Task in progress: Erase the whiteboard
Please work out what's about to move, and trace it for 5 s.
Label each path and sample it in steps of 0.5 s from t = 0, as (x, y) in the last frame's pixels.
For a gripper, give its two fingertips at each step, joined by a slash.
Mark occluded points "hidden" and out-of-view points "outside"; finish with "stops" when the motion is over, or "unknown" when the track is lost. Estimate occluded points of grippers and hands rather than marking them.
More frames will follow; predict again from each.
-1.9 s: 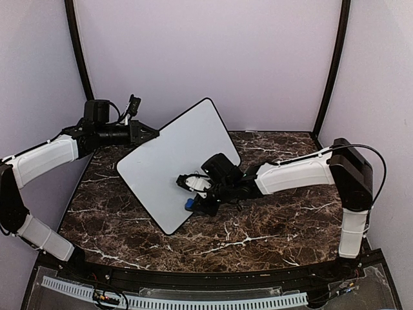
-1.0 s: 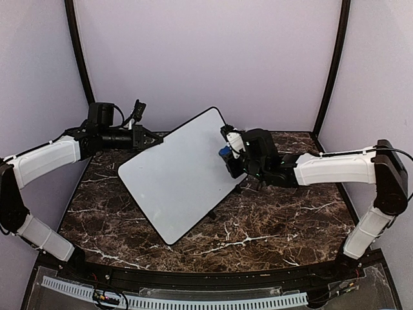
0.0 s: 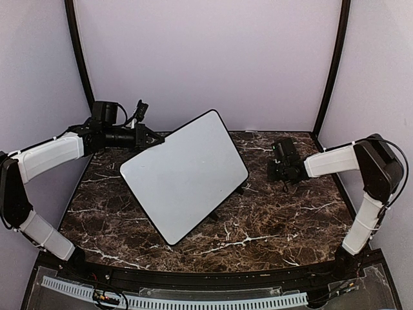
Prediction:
black-framed whiteboard: (184, 176) (184, 176) (187, 174) (187, 174) (187, 174) (187, 174) (187, 174) (187, 174) (187, 174) (187, 167) (185, 147)
robot's left gripper: (162, 140)/(163, 140) (163, 139)/(163, 138) (166, 137)/(167, 137) (166, 137)/(167, 137) (167, 138)/(167, 137) (167, 138)/(168, 138) (166, 138)/(169, 136) (164, 138)/(170, 134) (154, 132)/(165, 126) (132, 123)/(145, 114) (121, 123)/(136, 112)
robot's right gripper: (272, 169)/(279, 169) (269, 169)/(281, 170) (267, 172)/(282, 177) (267, 173)/(287, 179) (264, 156)/(282, 162) (246, 169)/(260, 166) (237, 188)/(249, 181) (237, 190)/(248, 183) (238, 191)/(244, 187) (237, 190)/(238, 189) (221, 177)/(222, 176)

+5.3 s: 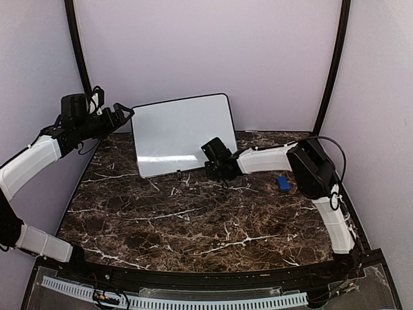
black-framed whiteboard: (184, 135) (185, 131) (201, 131) (232, 130) (241, 132) stops
robot's left gripper: (117, 123)/(133, 112) (118, 126)/(133, 114) (119, 127)/(134, 115) (119, 127)/(133, 115) (119, 128)/(133, 116) (119, 129)/(134, 116) (120, 129)/(134, 116) (113, 130)/(128, 118) (106, 135)/(123, 126) stops
robot's right gripper: (215, 168)/(217, 168) (213, 166)/(214, 166) (225, 167)/(226, 167) (259, 167)/(261, 167) (268, 169)/(270, 168) (261, 169)/(278, 167) (259, 164)/(283, 161) (289, 129)/(314, 131) (293, 129)/(319, 128) (293, 124)/(320, 122) (294, 124)/(321, 121)

